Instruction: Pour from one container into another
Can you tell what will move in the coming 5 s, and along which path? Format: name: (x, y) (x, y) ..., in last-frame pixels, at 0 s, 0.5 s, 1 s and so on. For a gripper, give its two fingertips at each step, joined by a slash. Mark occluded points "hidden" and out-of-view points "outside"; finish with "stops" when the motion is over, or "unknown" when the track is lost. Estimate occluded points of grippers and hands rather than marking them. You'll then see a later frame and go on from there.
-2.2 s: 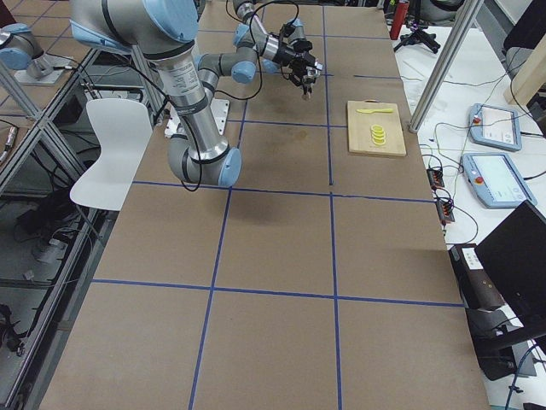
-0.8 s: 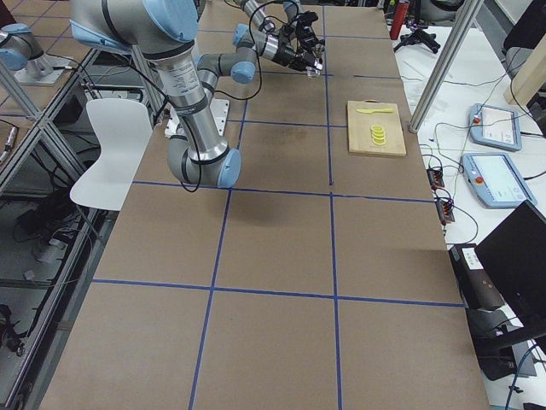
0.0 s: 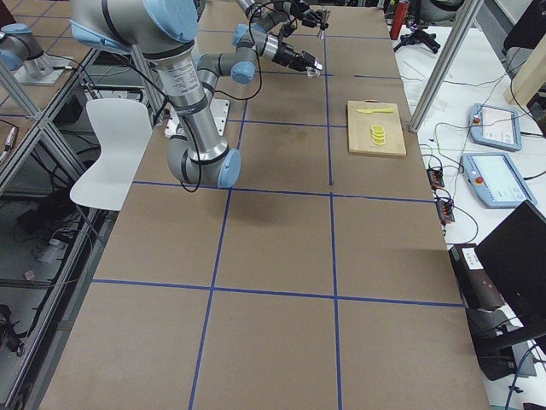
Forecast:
steel jigger: (323, 24) (324, 18) (322, 17) (314, 23) (310, 26) (307, 28) (305, 28) (303, 30) (302, 34) (300, 39) (297, 44)
robot's left gripper: (325, 32)/(323, 33) (330, 18)/(329, 19) (323, 23)/(322, 25) (316, 29)/(315, 31) (309, 37)/(308, 39) (310, 29)/(310, 31) (306, 34)/(305, 37) (306, 32)/(305, 34) (305, 35)/(305, 37) (302, 43)/(302, 45) (299, 48)/(298, 50)

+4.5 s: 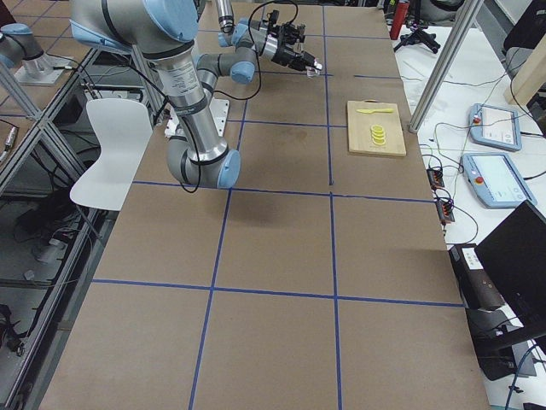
steel jigger: (300, 38) (297, 44) (294, 49) (292, 55) stops
robot's left gripper: (302, 43)/(302, 45) (299, 48)/(299, 50) (295, 52)/(294, 55) (293, 58)/(292, 60) stops

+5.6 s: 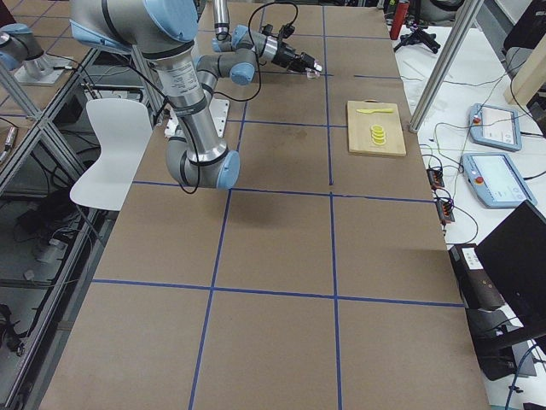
robot's left gripper: (293, 57)/(291, 62) (292, 54)/(289, 62) (292, 50)/(289, 58) (293, 43)/(290, 52) (295, 38)/(288, 46) (302, 26)/(292, 36) (312, 15)/(302, 27) (316, 14)/(307, 27) (323, 7)/(315, 20) (323, 0)/(318, 12) (306, 11)/(303, 18)

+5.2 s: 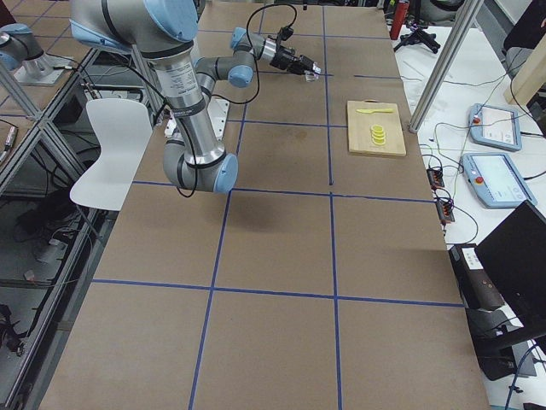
small clear glass cup: (312, 73) (312, 72) (312, 77) (310, 92) (308, 107) (306, 124) (302, 146) (298, 167) (295, 187) (292, 189) (290, 191)
robot's left gripper: (303, 10)/(302, 15) outside/(309, 0) outside stops
robot's right gripper: (316, 76)/(321, 73) (316, 75)/(321, 72) (316, 76)/(321, 74) (315, 86)/(320, 85) (314, 103)/(318, 104) (312, 125)/(315, 129) (309, 158)/(310, 165) (307, 179)/(308, 188) (305, 185)/(306, 194) (300, 185)/(301, 194) (297, 185)/(298, 194)

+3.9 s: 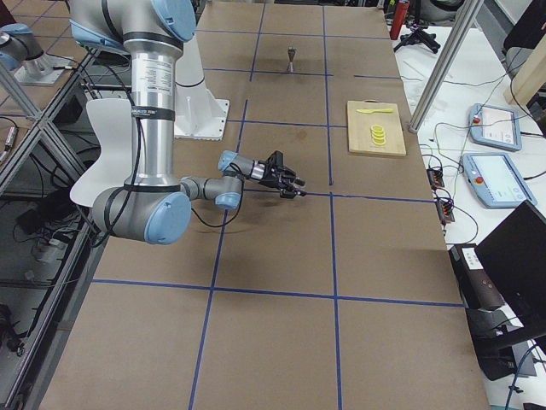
robot's right gripper: (306, 185)/(306, 194) (301, 185)/(301, 194) (297, 185)/(298, 194) (298, 185)/(298, 194) (295, 180)/(296, 197) (295, 179)/(296, 196) (298, 180)/(298, 197) (304, 176)/(305, 193) (316, 185)/(320, 202) (327, 210)/(336, 229) (321, 235)/(334, 260)

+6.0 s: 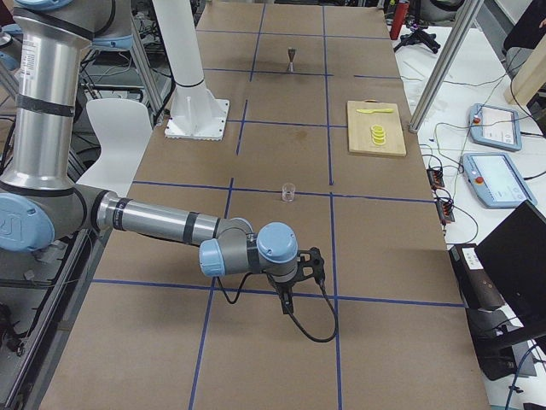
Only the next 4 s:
robot's right gripper: (284, 275)/(289, 305) (275, 285)/(277, 316) (275, 286)/(277, 317) (292, 272)/(296, 302) (288, 257)/(290, 287) stops

